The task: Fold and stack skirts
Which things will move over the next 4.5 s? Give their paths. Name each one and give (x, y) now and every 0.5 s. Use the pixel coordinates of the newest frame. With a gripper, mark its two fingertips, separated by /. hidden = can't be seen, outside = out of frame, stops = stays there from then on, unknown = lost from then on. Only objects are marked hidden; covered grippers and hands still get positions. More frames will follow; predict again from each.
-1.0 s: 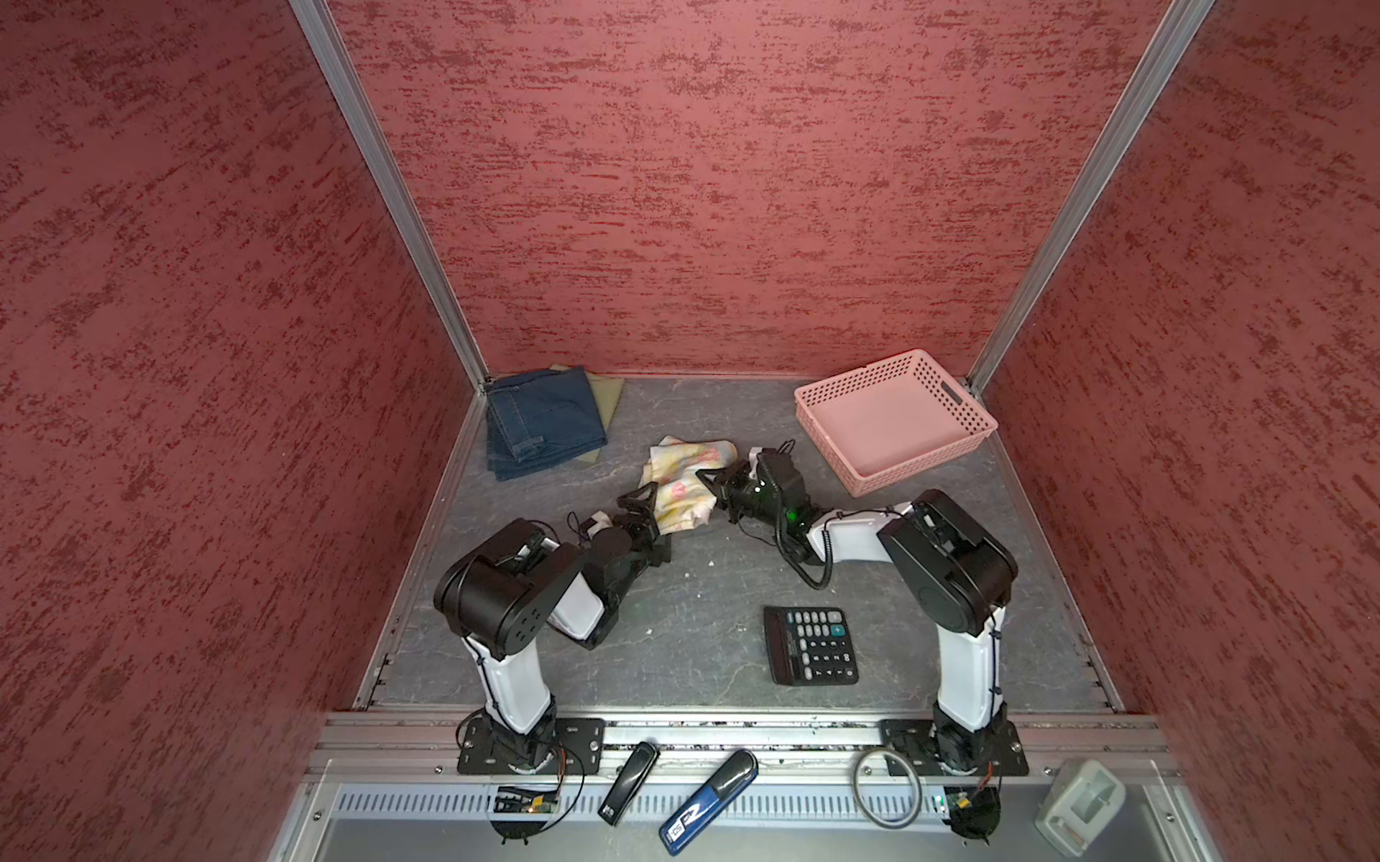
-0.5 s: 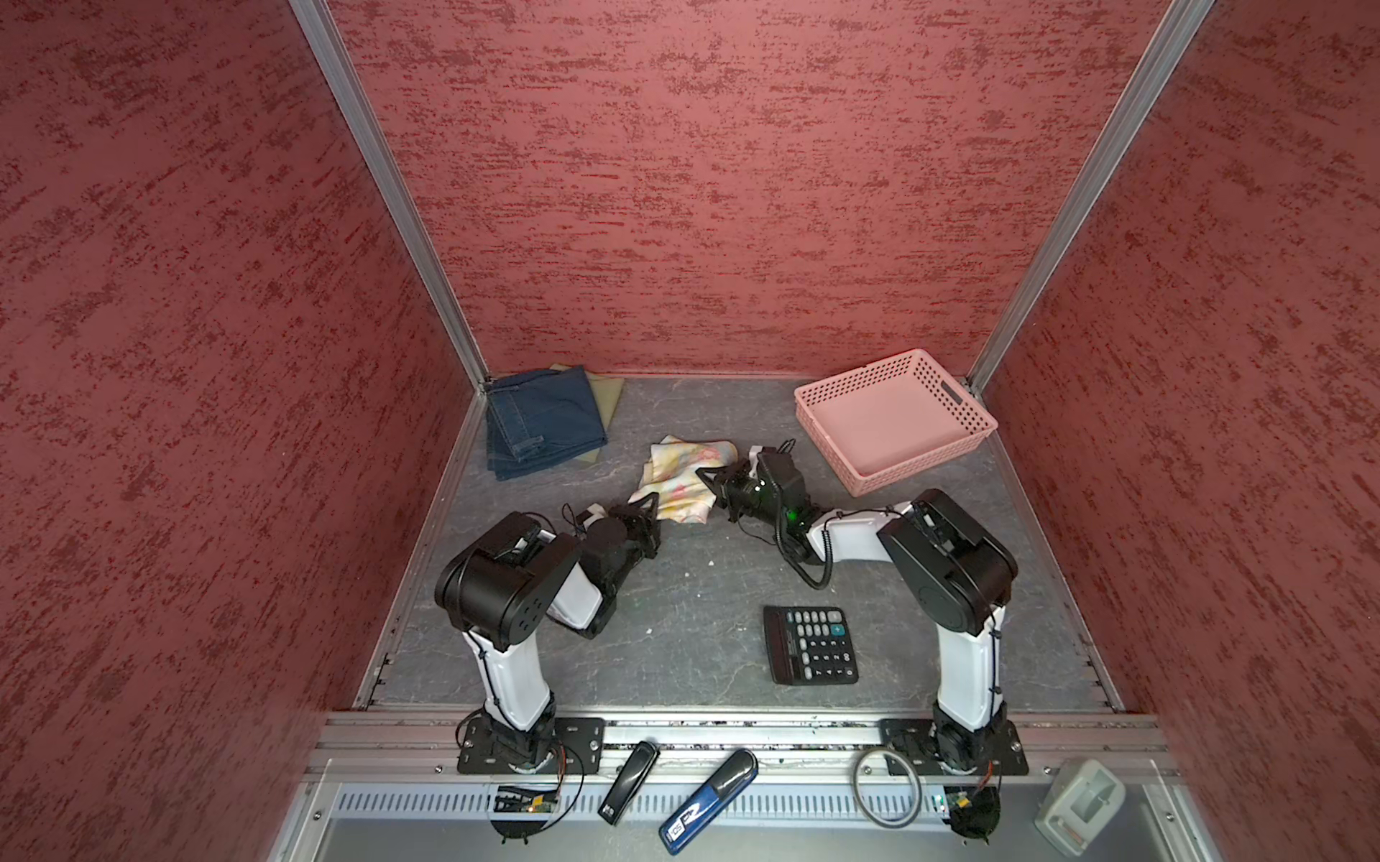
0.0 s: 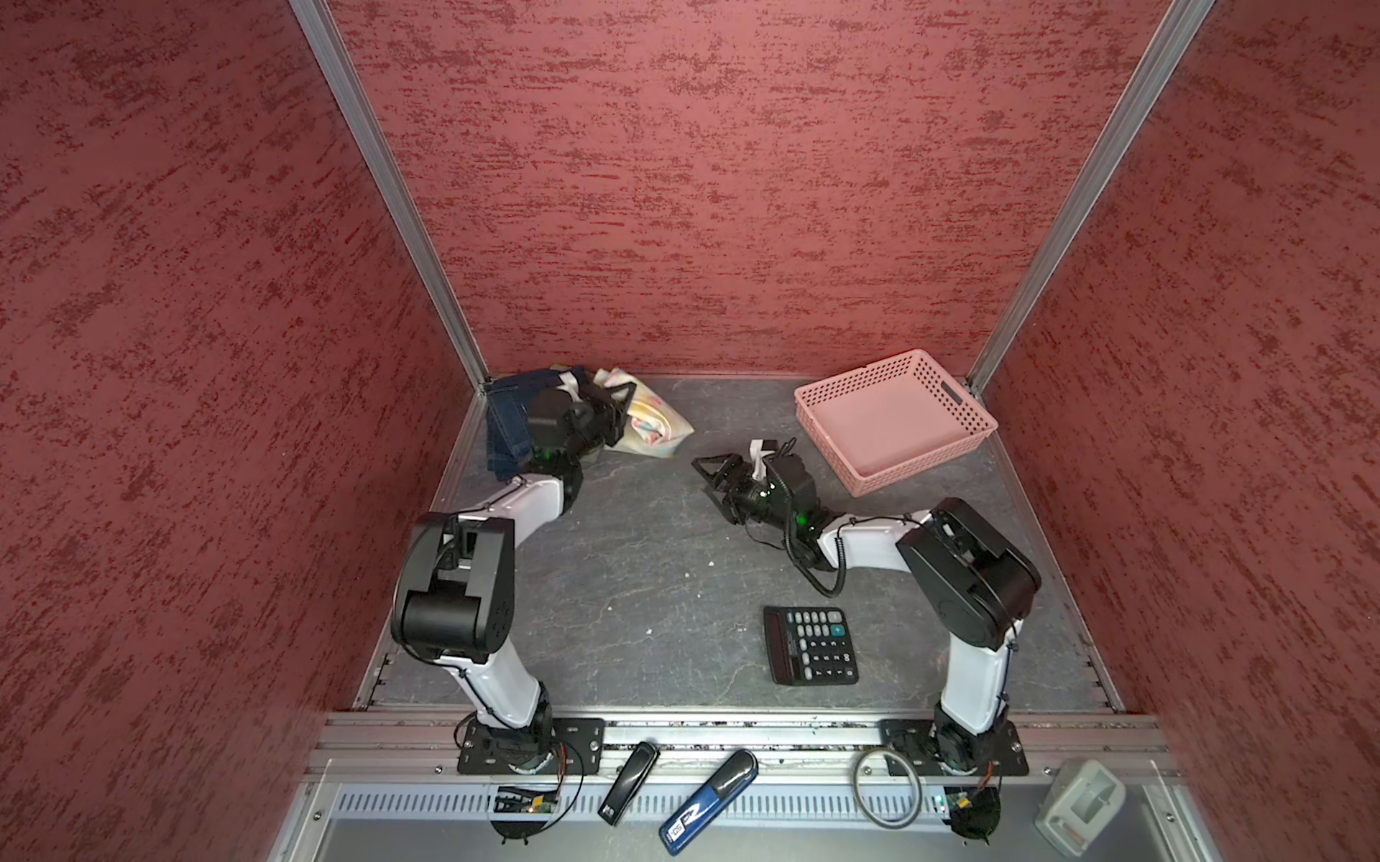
pastel floral skirt: (643, 418) (610, 363) (580, 348) (608, 369) (574, 403) (567, 379) (560, 394) (554, 404) stops
robot's left gripper: (634, 389)/(634, 387) (612, 334)/(612, 332) (579, 312)/(579, 310) (583, 354)/(583, 352) (537, 394)/(538, 391) (541, 351)/(541, 349) (528, 375)/(528, 373) (488, 417)/(521, 388) (456, 378)/(509, 356) (505, 487)/(556, 470)
robot's right gripper: (696, 460)/(707, 485) (703, 449)/(722, 465) (702, 446)/(722, 460) (699, 452)/(720, 466) (695, 450)/(715, 464) (690, 448)/(711, 461) (685, 440)/(705, 453) (691, 452)/(716, 461) (788, 416)/(836, 414) (897, 488)/(951, 496)

